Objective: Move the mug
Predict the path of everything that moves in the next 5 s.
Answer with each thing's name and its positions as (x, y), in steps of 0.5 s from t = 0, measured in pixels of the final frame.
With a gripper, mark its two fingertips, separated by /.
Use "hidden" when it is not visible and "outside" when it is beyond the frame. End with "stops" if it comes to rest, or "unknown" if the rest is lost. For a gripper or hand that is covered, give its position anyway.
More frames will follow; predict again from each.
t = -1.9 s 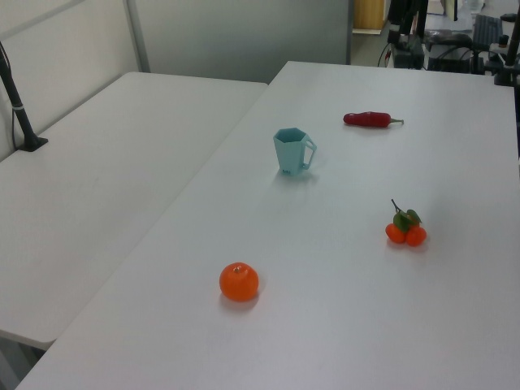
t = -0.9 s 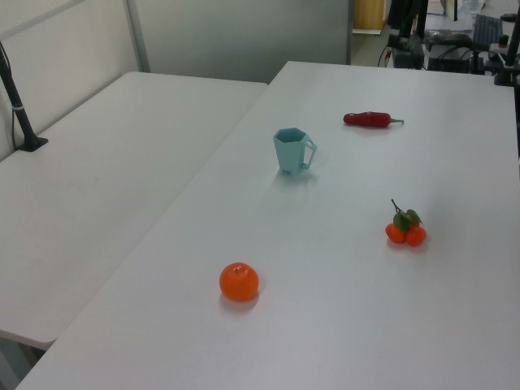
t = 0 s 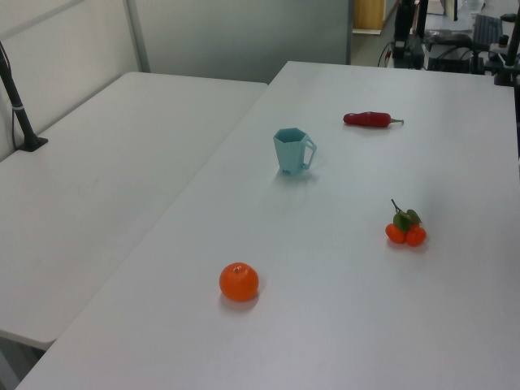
gripper: (399, 47)/(395, 59) (376, 74)/(369, 88) (356, 101)/(346, 115) (338, 124)/(328, 136) (326, 145)/(317, 158) (313, 149)/(303, 162) (309, 153)/(299, 166) (307, 156)/(300, 166) (308, 159)/(301, 168) (306, 162)/(303, 166) (306, 162)/(303, 166)

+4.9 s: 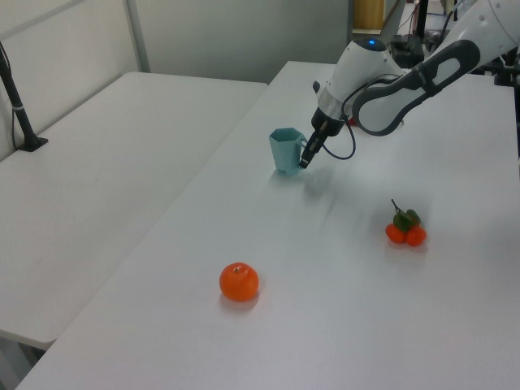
light teal hexagonal mug: (288, 150) (287, 136) (308, 96) (361, 77) (402, 93) (409, 126) (404, 147) (400, 158) (400, 158) (403, 160) (408, 163)
gripper: (306, 162)/(303, 166) (304, 147)/(300, 151) (325, 107)/(322, 111) (387, 79)/(384, 82) (430, 96)/(430, 99) (435, 130)/(435, 133) (423, 154)/(424, 158) (422, 161)/(423, 165) (422, 161)/(423, 165) (423, 161)/(424, 167) (424, 154)/(427, 172)

